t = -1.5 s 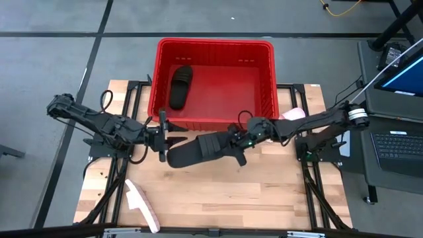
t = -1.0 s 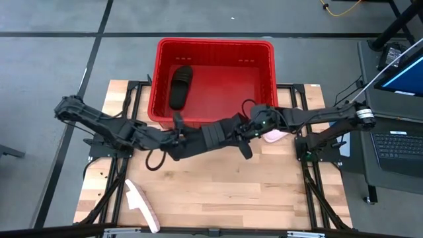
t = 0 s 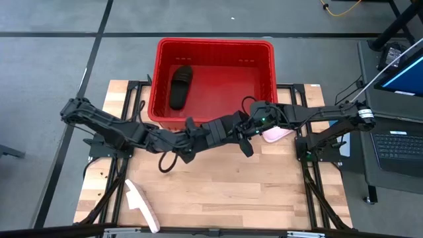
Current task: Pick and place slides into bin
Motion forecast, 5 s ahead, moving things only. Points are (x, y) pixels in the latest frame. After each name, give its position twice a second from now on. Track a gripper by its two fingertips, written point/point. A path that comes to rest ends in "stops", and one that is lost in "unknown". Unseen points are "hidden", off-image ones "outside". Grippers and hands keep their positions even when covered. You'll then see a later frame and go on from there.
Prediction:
black slide sandal: (210, 136) (210, 136) (210, 136) (207, 135) (199, 132) (192, 130) (196, 111) (201, 92) (205, 77) stops
robot's left gripper: (210, 132)/(208, 135) (210, 134)/(209, 135) (209, 136)/(209, 136) (208, 132)/(208, 132) (201, 130)/(201, 130) (193, 123)/(193, 123) (194, 110)/(194, 111) (195, 80)/(195, 80) (203, 64)/(203, 64) stops
robot's right gripper: (222, 142)/(222, 142) (222, 143)/(222, 142) (222, 143)/(222, 142) (220, 141)/(220, 137) (219, 140)/(219, 133) (216, 125)/(216, 120) (222, 112)/(222, 112) (233, 94)/(233, 94) (241, 72)/(241, 72) (241, 71)/(241, 71) (237, 80)/(237, 80)

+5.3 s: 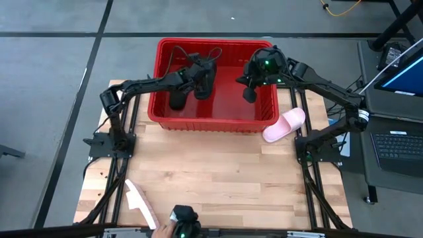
black slide sandal: (206, 79) (203, 82) (202, 84) (202, 84) (201, 85) stops
robot's left gripper: (203, 66)/(203, 66) (201, 70)/(201, 70) (199, 74)/(199, 74) (199, 72)/(199, 72) (198, 76)/(198, 76) (196, 75)/(196, 75) (196, 75)/(196, 75) (198, 76)/(198, 76) stops

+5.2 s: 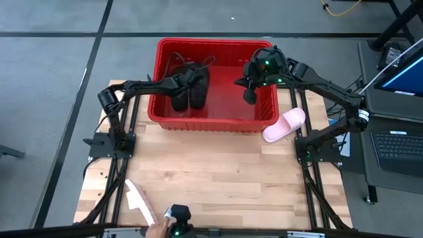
robot's left gripper: (198, 74)/(198, 78) (192, 79)/(193, 83) (197, 81)/(197, 84) (190, 96)/(190, 96) (186, 115)/(186, 115) (176, 140)/(176, 140) (160, 161)/(160, 161) (139, 174)/(139, 174) (136, 178)/(136, 179) (142, 176)/(141, 178) (148, 169)/(145, 176)
robot's right gripper: (234, 83)/(234, 83) (234, 84)/(234, 84) (234, 84)/(234, 84) (233, 85)/(233, 85) (223, 106)/(223, 106) (219, 129)/(219, 129) (217, 152)/(217, 152) (214, 149)/(214, 149) (213, 144)/(213, 144) (214, 148)/(214, 148) (214, 150)/(214, 150)

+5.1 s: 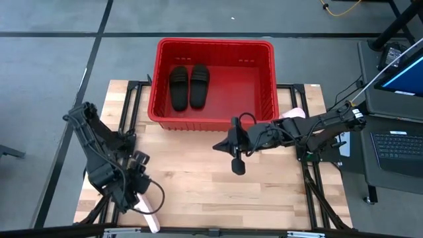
pink slide sandal: (141, 205) (141, 205) (141, 205) (141, 205) (141, 205) (141, 205) (142, 205) (142, 205) (142, 205) (144, 204) (154, 197)
robot's left gripper: (144, 173)/(140, 180) (134, 185)/(129, 192) (131, 187)/(126, 193) (128, 183)/(123, 189) (130, 181)/(126, 187) (131, 180)/(127, 186) (132, 178)/(128, 184) (133, 182)/(128, 188) (133, 184)/(132, 185) (133, 184)/(131, 186) (141, 177)/(140, 179)
robot's right gripper: (213, 148)/(213, 148) (213, 148)/(213, 147) (211, 148)/(211, 148) (207, 149)/(207, 149) (206, 149)/(206, 149) (206, 149)/(206, 149) (205, 148)/(205, 148) (205, 149)/(205, 148) (205, 149)/(205, 148) (205, 149)/(205, 148) (205, 154)/(205, 153)

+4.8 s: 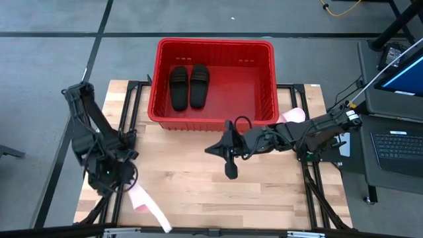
pink slide sandal: (146, 203) (165, 188) (180, 175) (188, 168) (196, 159) (201, 151) (203, 149) stops
robot's left gripper: (134, 182)/(133, 184) (149, 171)/(148, 172) (160, 165)/(160, 166) (168, 152)/(167, 154) (173, 145)/(173, 146) (175, 140)/(175, 142) (180, 138)/(180, 140) (180, 140)/(180, 141) (181, 138)/(181, 139) (183, 136)/(183, 138) (182, 133)/(182, 139)
robot's right gripper: (205, 151)/(205, 151) (206, 160)/(206, 159) (207, 159)/(207, 159) (201, 160)/(201, 159) (203, 156)/(203, 155) (203, 160)/(201, 156) (203, 157)/(199, 154) (200, 150)/(196, 148) (198, 150)/(197, 149) (198, 149)/(198, 148) (201, 146)/(201, 146)

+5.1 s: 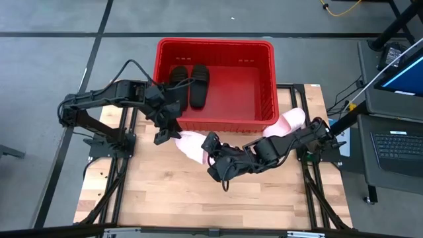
pink slide sandal: (206, 149) (210, 145) (215, 126) (215, 99) (219, 81) (219, 76) (221, 79) (223, 80) (223, 77) (221, 77) (221, 80)
robot's left gripper: (181, 133)/(181, 138) (178, 124)/(177, 129) (186, 112)/(186, 112) (179, 100)/(179, 100) (173, 97)/(173, 97) (171, 89)/(171, 89) stops
robot's right gripper: (203, 147)/(203, 146) (209, 142)/(209, 142) (214, 116)/(214, 115) (218, 82)/(218, 82) (224, 66)/(224, 66) (224, 64)/(225, 64) (228, 68)/(229, 68) (231, 70)/(231, 70) (232, 67)/(232, 67) (229, 68)/(230, 68) (229, 71)/(229, 71)

